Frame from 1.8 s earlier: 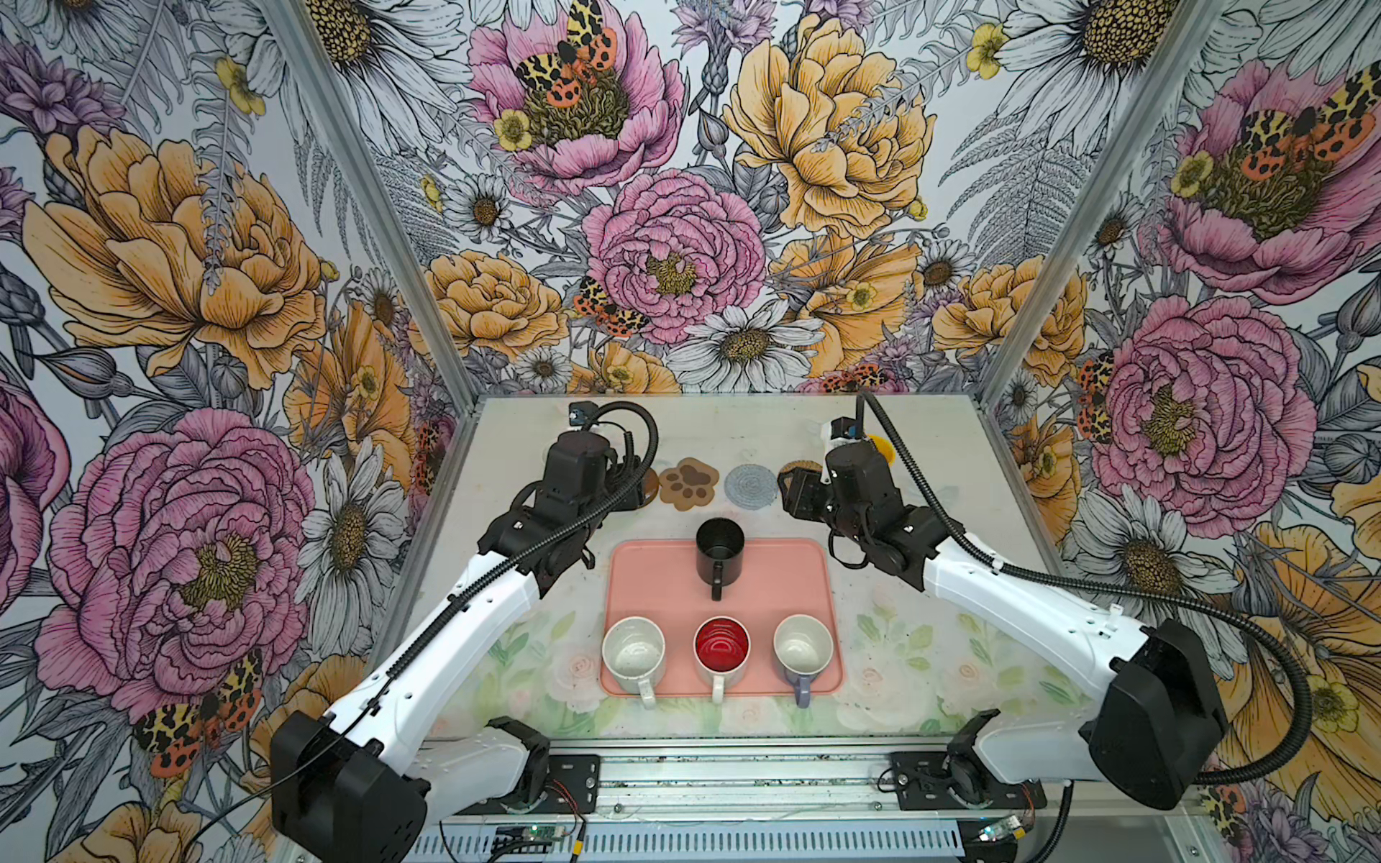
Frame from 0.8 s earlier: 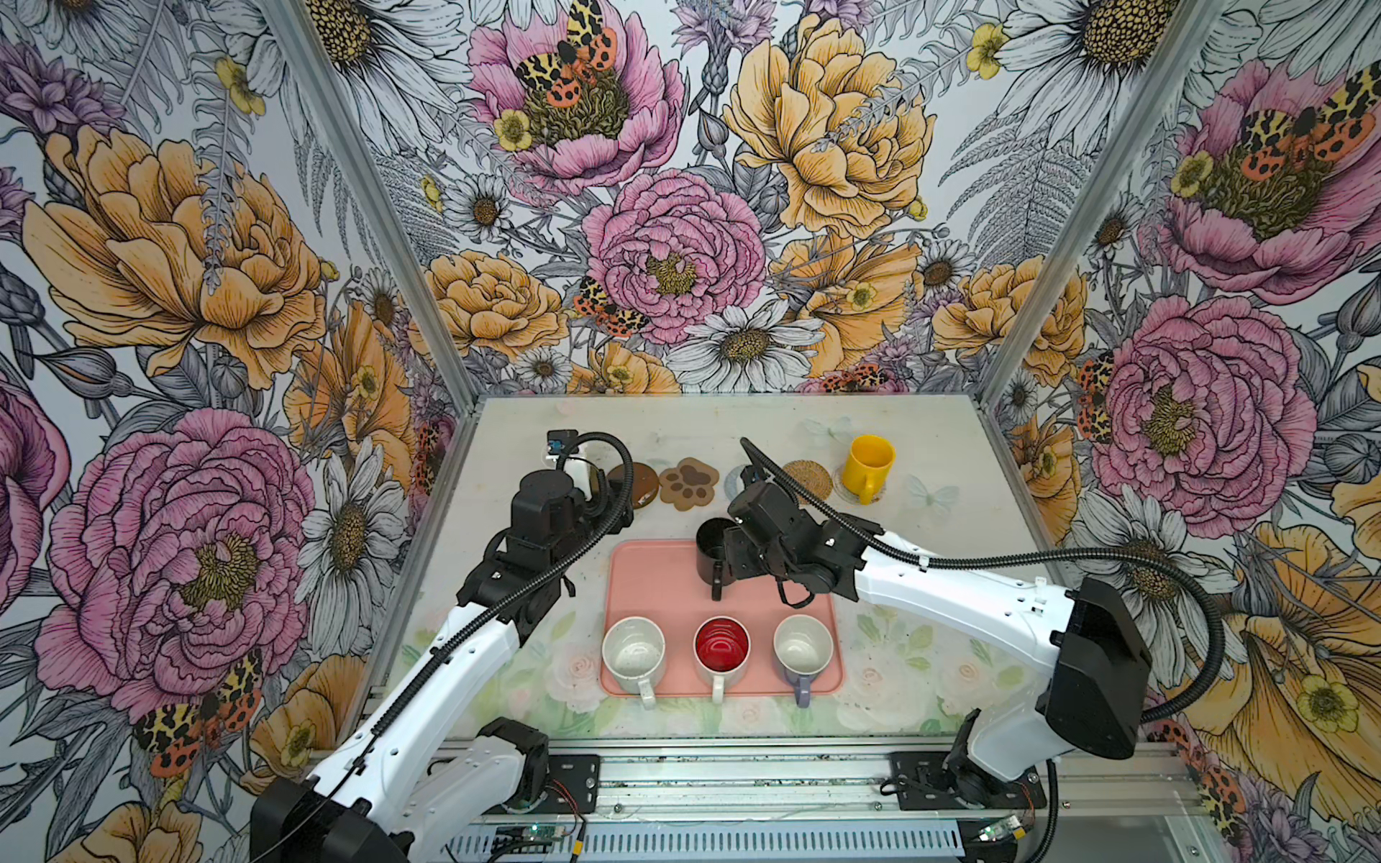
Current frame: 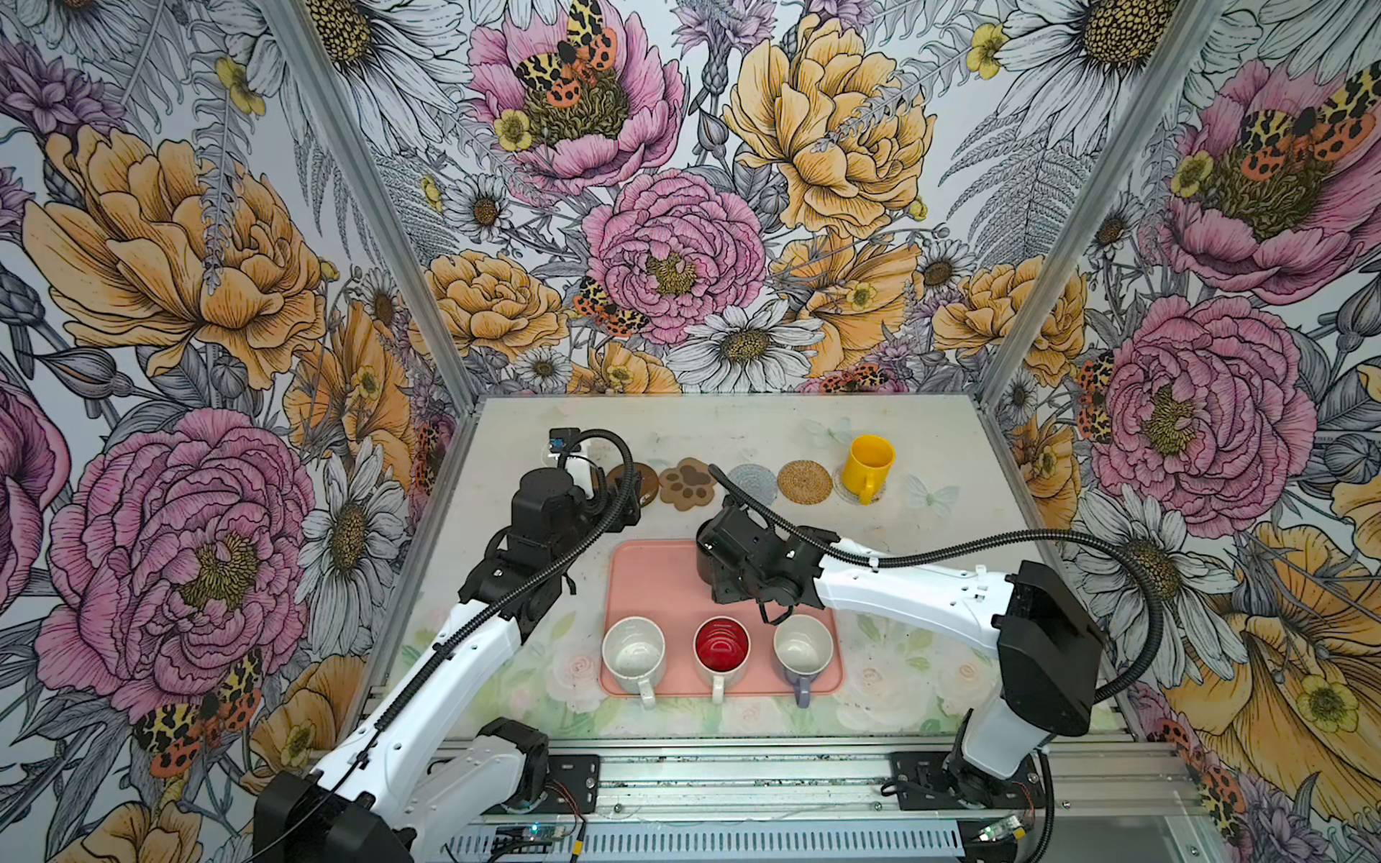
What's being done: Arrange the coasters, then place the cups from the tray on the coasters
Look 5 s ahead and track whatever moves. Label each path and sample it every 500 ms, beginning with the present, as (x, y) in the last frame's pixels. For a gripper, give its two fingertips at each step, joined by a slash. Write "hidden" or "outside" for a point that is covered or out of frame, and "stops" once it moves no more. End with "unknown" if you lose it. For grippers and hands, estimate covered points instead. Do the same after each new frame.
black mug: (719, 554) hidden hidden hidden hidden hidden hidden hidden hidden hidden (747, 519)
right gripper: (710, 595)/(732, 587) (707, 593)/(731, 590) (703, 593)/(729, 591) (708, 593)/(729, 591) (710, 593)/(729, 591) (711, 592)/(728, 590) (712, 591)/(725, 590) (712, 592)/(723, 592) (714, 592)/(725, 592) (722, 584)/(733, 584) (741, 560)/(752, 560)

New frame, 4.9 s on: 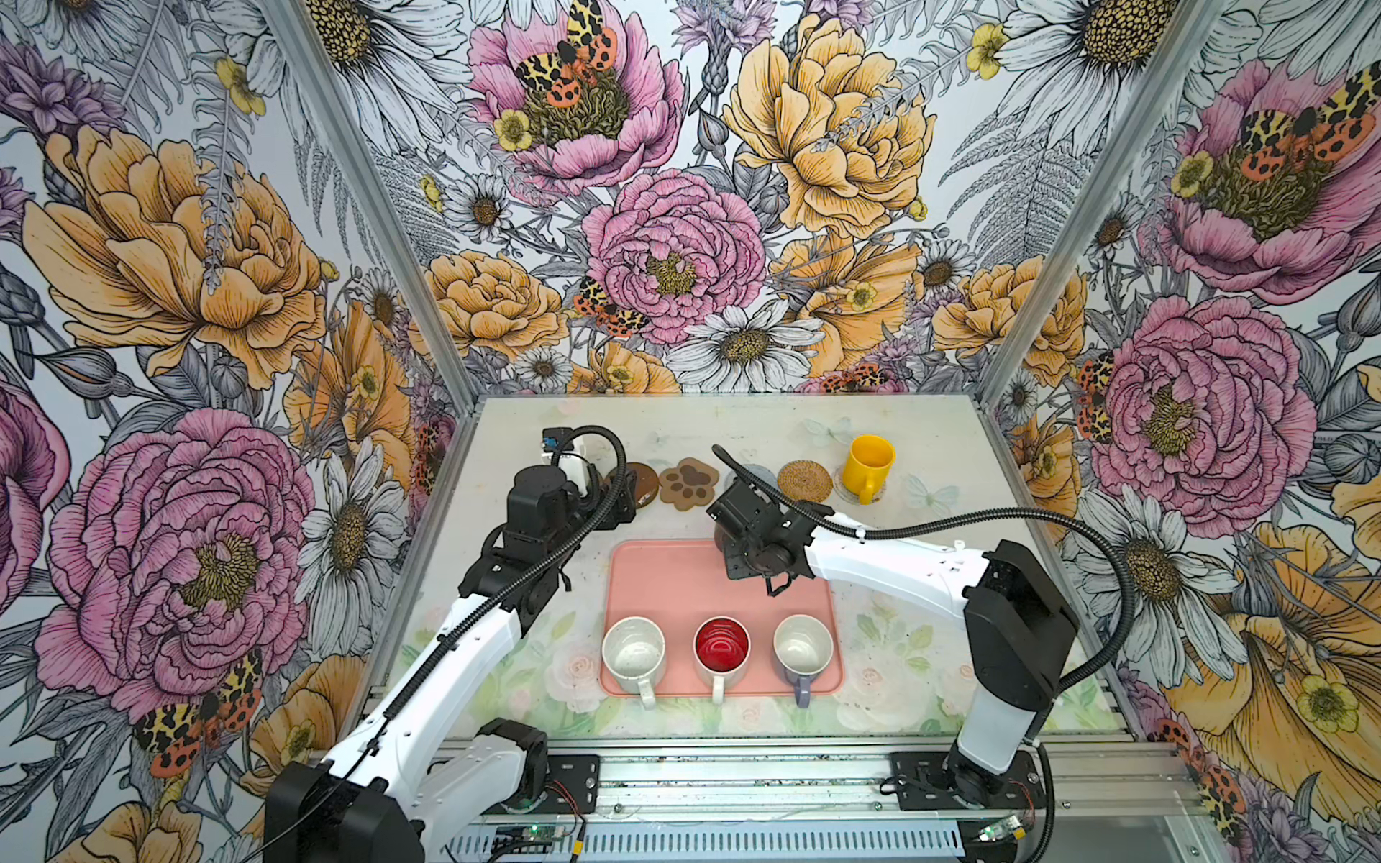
black mug: (738, 529) (785, 481) (802, 441) (805, 444) (807, 450) (809, 457) stops
right gripper: (732, 570)/(742, 570) (781, 522)/(792, 522) (801, 480)/(812, 480) (804, 480)/(815, 480) (806, 484)/(816, 484) (807, 487)/(818, 487) (807, 490)/(818, 490) (807, 493)/(818, 493) (807, 496)/(818, 496) (800, 492)/(821, 494) (801, 488)/(821, 480)

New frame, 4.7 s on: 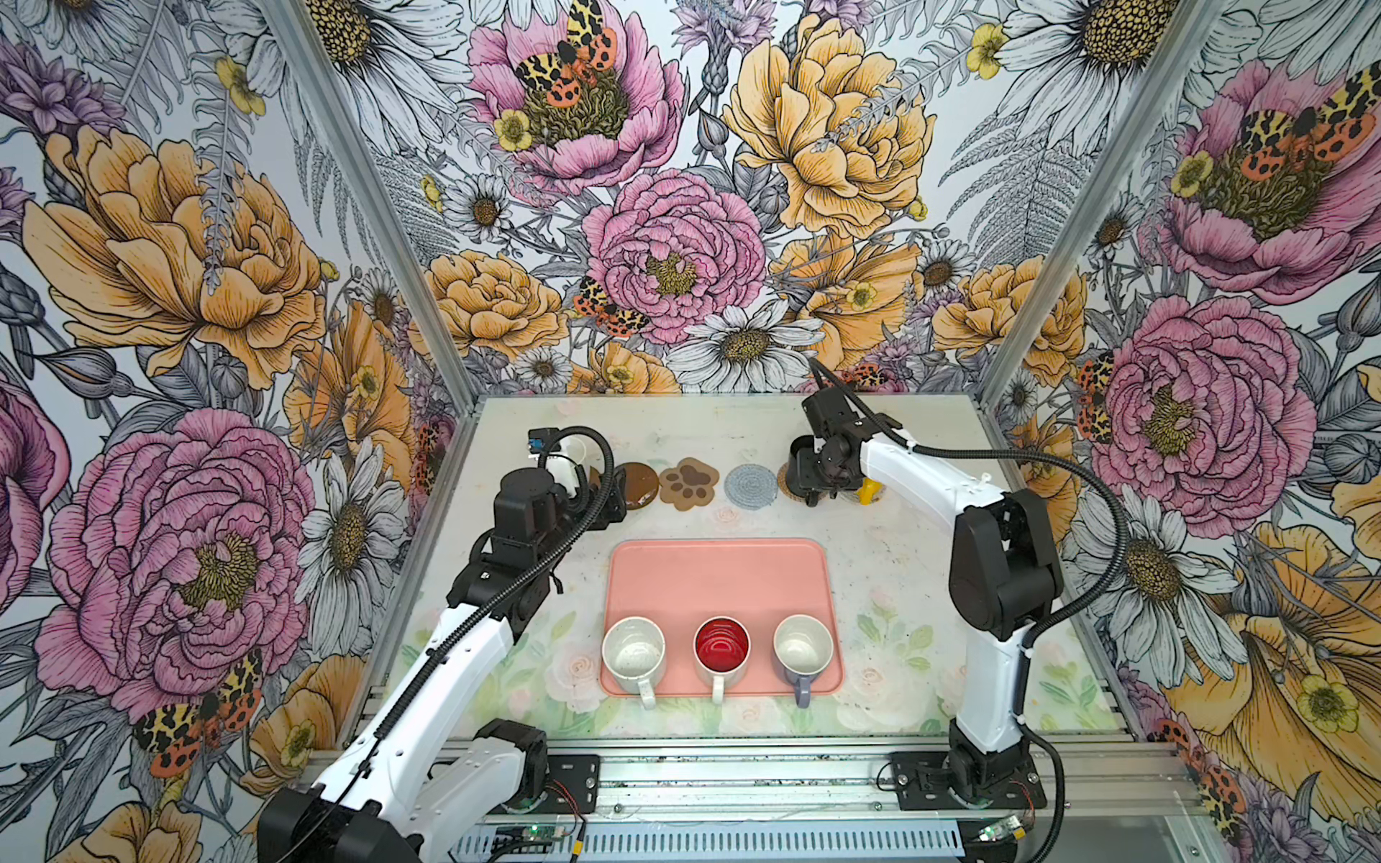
left gripper: (626, 516)/(613, 496) (626, 517)/(613, 498) (634, 526)/(619, 506) (665, 564)/(649, 547) (658, 618)/(637, 603) (649, 669)/(628, 656) (658, 693)/(637, 686) stops

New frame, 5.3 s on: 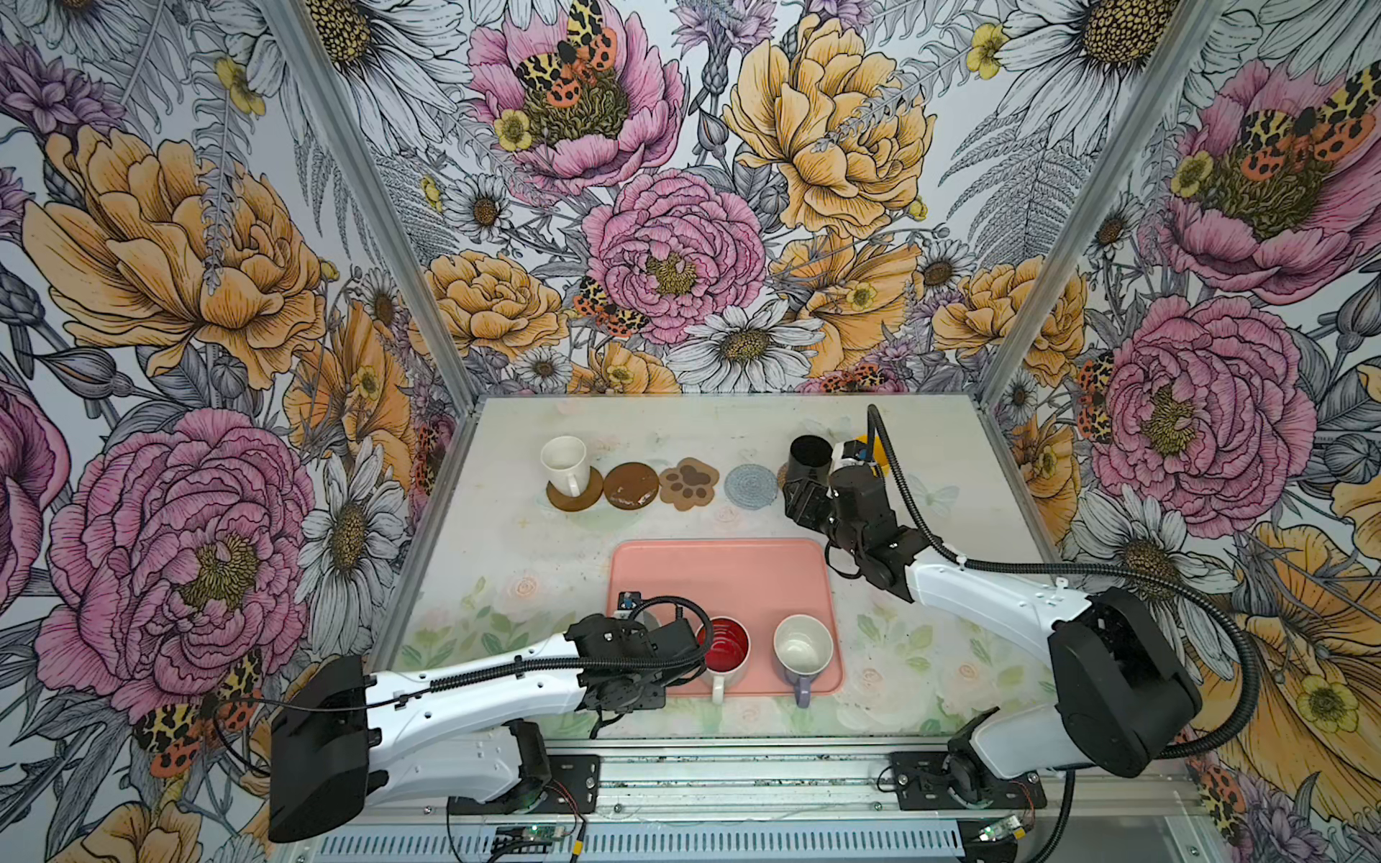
left gripper: (662, 690)/(634, 690) (658, 689)/(640, 689) (655, 687)/(644, 687) (652, 679)/(641, 679) (650, 653)/(640, 653) (655, 599)/(644, 599) (661, 536)/(650, 536) (657, 501)/(647, 501) (648, 496)/(637, 496) stops
right gripper: (788, 513)/(803, 488) (788, 513)/(803, 488) (788, 513)/(804, 488) (790, 513)/(805, 488) (790, 513)/(805, 487) (793, 511)/(808, 485) (803, 510)/(817, 484) (815, 511)/(828, 485) stops

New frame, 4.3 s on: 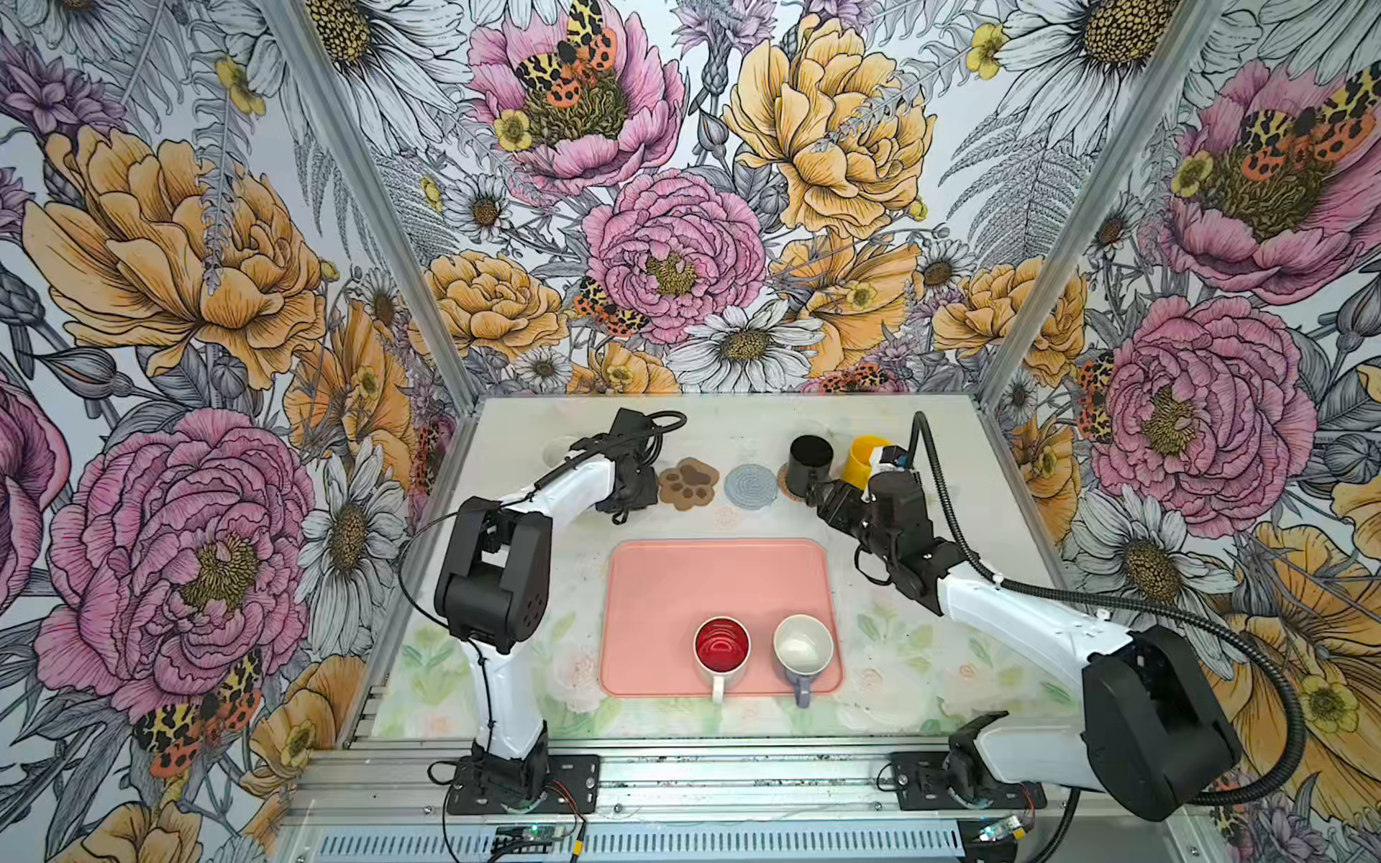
left gripper: (645, 498)/(634, 498) (644, 498)/(634, 498) (644, 498)/(633, 498) (643, 498)/(632, 498) (645, 498)/(630, 498) (652, 496)/(626, 496) (648, 479)/(622, 479) (651, 466)/(626, 463) (665, 485)/(644, 475) (663, 500)/(645, 486) (656, 505)/(639, 490)
right gripper: (818, 511)/(831, 485) (817, 513)/(830, 487) (816, 514)/(829, 489) (816, 516)/(829, 490) (816, 516)/(829, 490) (816, 516)/(829, 490) (814, 516)/(827, 490) (814, 516)/(826, 490) (812, 518)/(821, 491) (819, 558)/(817, 526) (820, 615)/(810, 581)

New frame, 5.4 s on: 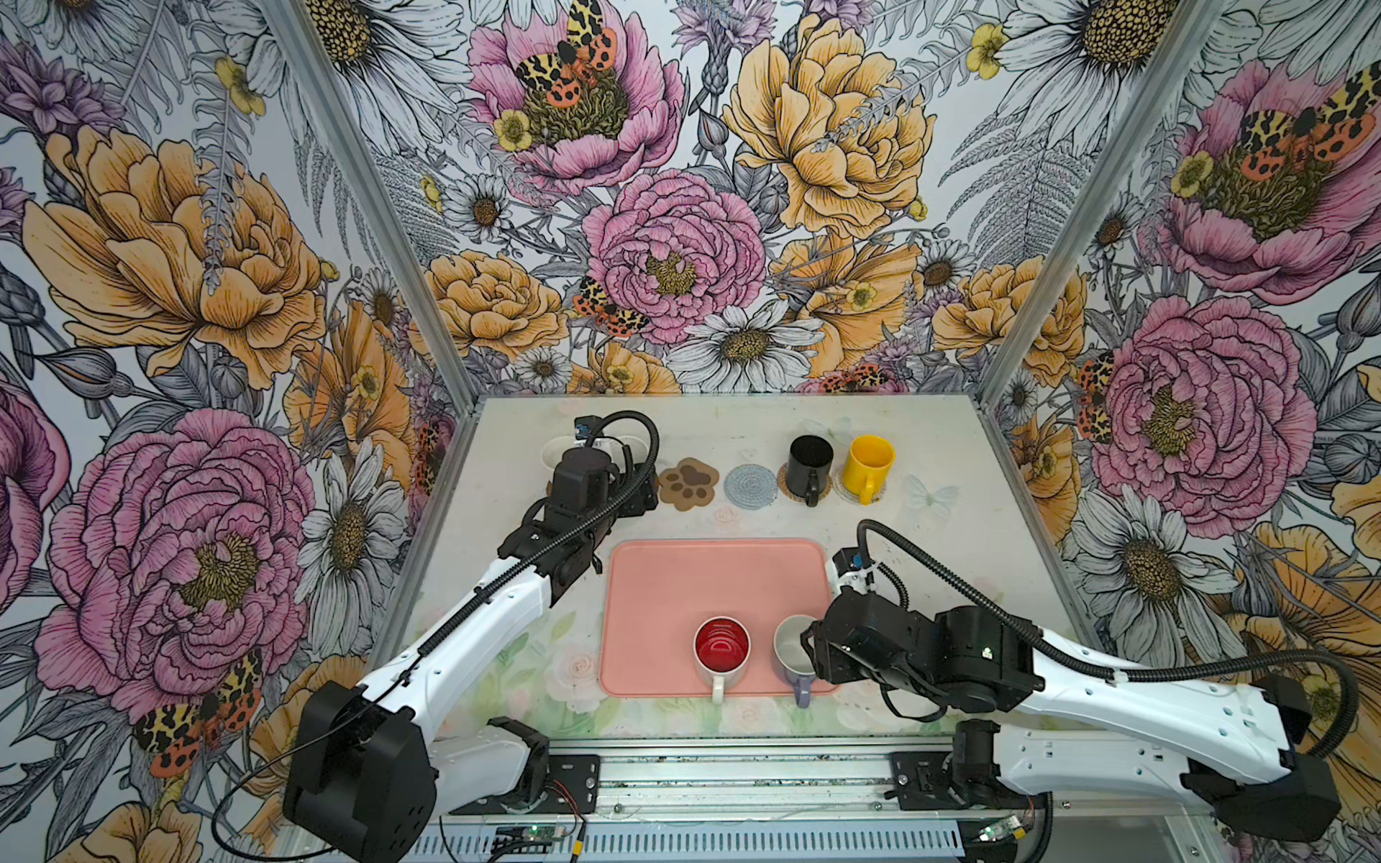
right gripper: (814, 667)/(803, 636) (807, 697)/(803, 667) (795, 710)/(803, 683) (792, 710)/(806, 686) (790, 706)/(809, 688) (789, 704)/(810, 689) (788, 701)/(811, 690) stops

